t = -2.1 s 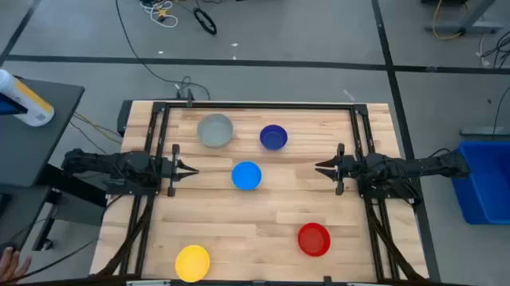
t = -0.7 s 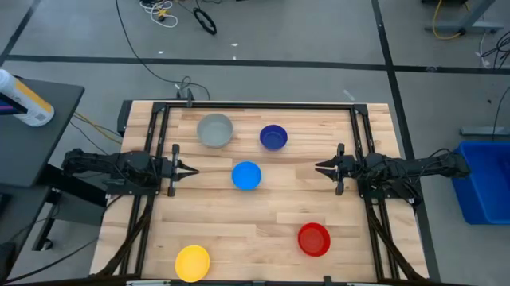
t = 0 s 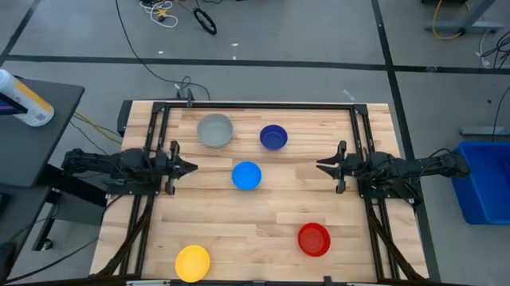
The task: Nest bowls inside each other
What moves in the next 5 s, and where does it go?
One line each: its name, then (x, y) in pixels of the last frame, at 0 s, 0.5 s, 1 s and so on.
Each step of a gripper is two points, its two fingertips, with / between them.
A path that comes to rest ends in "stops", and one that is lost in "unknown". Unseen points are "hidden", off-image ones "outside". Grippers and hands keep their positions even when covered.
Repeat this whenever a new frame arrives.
dark blue bowl: (273, 137) (273, 137) (273, 137) (273, 137) (273, 137) (261, 134) (249, 130) (225, 125) (214, 128) stops
robot's left gripper: (198, 166)/(198, 168) (198, 160)/(198, 162) (197, 155)/(197, 157) (197, 155)/(198, 156) (197, 155)/(197, 156) (197, 155)/(197, 156) (197, 153)/(197, 155) (196, 151)/(196, 152) (196, 151)/(196, 153) (196, 151)/(196, 153) (203, 157)/(205, 162)
robot's right gripper: (316, 165)/(316, 161) (324, 141)/(326, 138) (303, 158)/(304, 153) (275, 157)/(277, 149) (268, 154)/(269, 147) (270, 151)/(270, 149) (244, 141)/(244, 141) (220, 138)/(220, 138) (218, 138)/(218, 137) (215, 141)/(216, 134) (214, 156)/(214, 148)

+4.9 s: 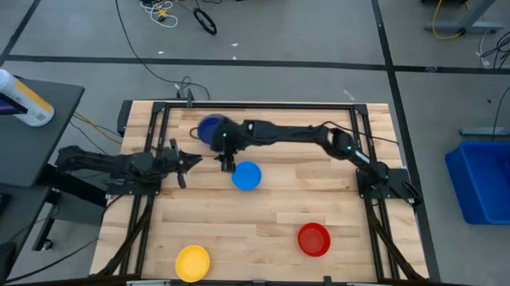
robot's left gripper: (202, 157)/(203, 159) (210, 158)/(212, 166) (215, 155)/(217, 163) (216, 156)/(218, 163) (239, 161)/(240, 168) (246, 161)/(248, 168) (245, 163)/(247, 169) (247, 163)/(248, 164) (246, 150)/(249, 158) (243, 153)/(245, 160) (244, 159)/(244, 159)
robot's right gripper: (215, 158)/(215, 150) (251, 148)/(252, 140) (303, 158)/(304, 151) (318, 164)/(319, 156) (318, 163)/(319, 156) (318, 172)/(318, 164) (317, 174)/(317, 165) stops

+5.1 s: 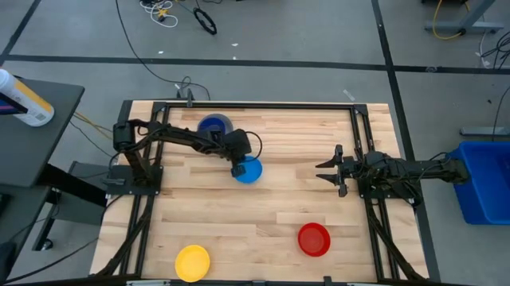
light blue bowl: (248, 169) (237, 141) (218, 124) (214, 130) stops
robot's left gripper: (245, 157)/(245, 157) (232, 127)/(232, 127) (211, 113)/(211, 113) (206, 121)/(206, 121) (203, 118)/(208, 123) (198, 113)/(205, 119) (205, 117)/(212, 125) (187, 169)/(188, 179) (199, 207)/(198, 219) (201, 238)/(200, 251) (196, 240)/(196, 253)

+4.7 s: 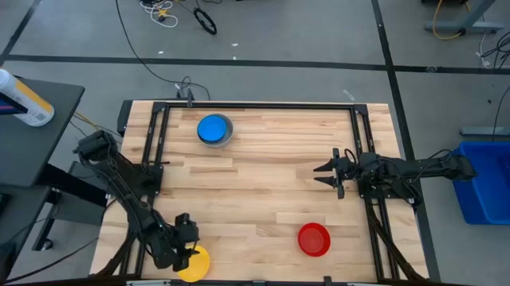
yellow bowl: (192, 264) (192, 264) (194, 264) (206, 240) (222, 176) (220, 129) (213, 126) (210, 130) stops
robot's left gripper: (199, 240)/(199, 253) (195, 240)/(196, 252) (195, 244)/(196, 248) (205, 232)/(205, 232) (212, 161)/(212, 161) (211, 113)/(211, 113) (201, 117)/(201, 117) (199, 125)/(199, 125) (197, 120)/(204, 124) (217, 127)/(222, 135) (221, 166)/(223, 176)
robot's right gripper: (314, 179)/(313, 171) (314, 179)/(313, 171) (314, 179)/(313, 171) (314, 179)/(313, 171) (314, 179)/(313, 171) (314, 180)/(313, 172) (314, 181)/(313, 173) (314, 181)/(313, 173) (314, 181)/(313, 173) (320, 196)/(315, 188) (314, 196)/(309, 188)

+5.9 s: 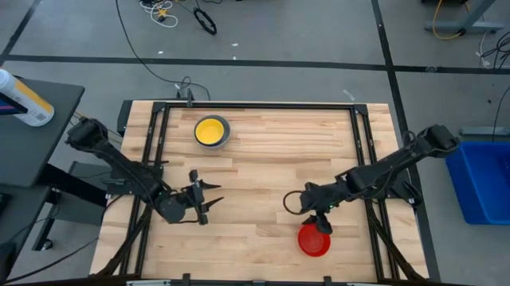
red bowl: (314, 240) (314, 240) (314, 240) (314, 240) (300, 238) (270, 212) (235, 157) (220, 138) (212, 127) (212, 130) (207, 140)
robot's left gripper: (221, 186)/(224, 197) (214, 193)/(217, 204) (202, 198)/(204, 209) (197, 201)/(199, 212) (197, 199)/(199, 210) (196, 198)/(198, 209) (196, 200)/(197, 211) (193, 203)/(195, 214) (193, 204)/(194, 215) (193, 203)/(194, 214) (192, 196)/(194, 205)
robot's right gripper: (303, 224)/(300, 214) (315, 233)/(316, 223) (317, 229)/(318, 218) (312, 229)/(313, 219) (307, 233)/(307, 233) (263, 203)/(263, 203) (230, 141)/(230, 141) (207, 126)/(207, 126) (219, 118)/(219, 118) (215, 124)/(215, 124) (208, 131)/(208, 131)

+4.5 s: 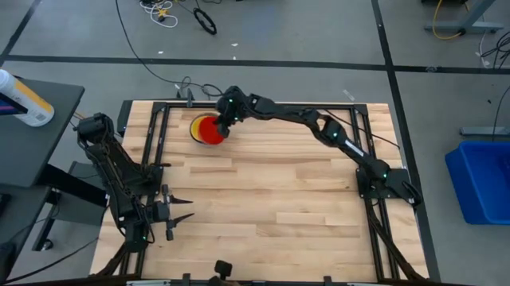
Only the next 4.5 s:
red bowl: (212, 130) (207, 140) (195, 147) (193, 135) (200, 133) (199, 133) (198, 136) (196, 129) (193, 122) (194, 119)
robot's left gripper: (193, 203)/(194, 214) (192, 196)/(194, 205) (195, 188)/(198, 195) (200, 167)/(205, 173) (204, 159)/(212, 167) (204, 147)/(209, 152) (202, 142)/(202, 143) (204, 145)/(204, 145) (206, 148)/(206, 149) (204, 145)/(207, 149)
robot's right gripper: (215, 124)/(215, 124) (208, 131)/(208, 131) (201, 128)/(201, 128) (198, 119)/(198, 119) (207, 119)/(207, 119) (205, 121)/(205, 121) (204, 124)/(204, 124) (198, 122)/(198, 122) (200, 109)/(200, 109) (203, 103)/(203, 103)

